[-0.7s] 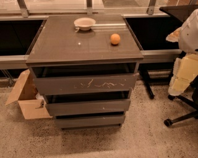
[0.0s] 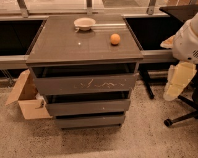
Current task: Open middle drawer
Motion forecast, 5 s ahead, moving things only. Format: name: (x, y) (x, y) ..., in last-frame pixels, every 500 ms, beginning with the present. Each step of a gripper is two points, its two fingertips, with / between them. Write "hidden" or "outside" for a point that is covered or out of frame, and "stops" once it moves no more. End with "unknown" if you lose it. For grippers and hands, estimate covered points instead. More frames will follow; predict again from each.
robot gripper: (161, 45)/(169, 99) (148, 61)/(158, 109) (137, 73)/(148, 116) (130, 79)/(142, 121) (122, 88)/(135, 125) (115, 96)/(127, 129) (111, 100)/(120, 131) (111, 100)/(119, 130) (110, 98)/(118, 128) (109, 97)/(115, 126) (108, 96)/(114, 124)

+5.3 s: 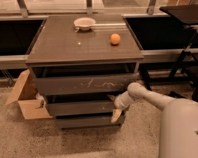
gray drawer: (88, 104) (88, 104) (88, 107) (88, 109) (88, 111) (88, 111) (88, 111) (88, 111) (88, 111) (88, 112) (88, 116)
robot gripper: (108, 95)/(112, 122) (107, 99)/(110, 119) (107, 105)/(108, 116) (107, 109)/(108, 117) (106, 113)/(107, 119) (106, 107)/(110, 125) (106, 102)/(113, 130) (105, 105)/(113, 133) (105, 112)/(113, 135) (105, 114)/(109, 131) (106, 122)/(109, 131)

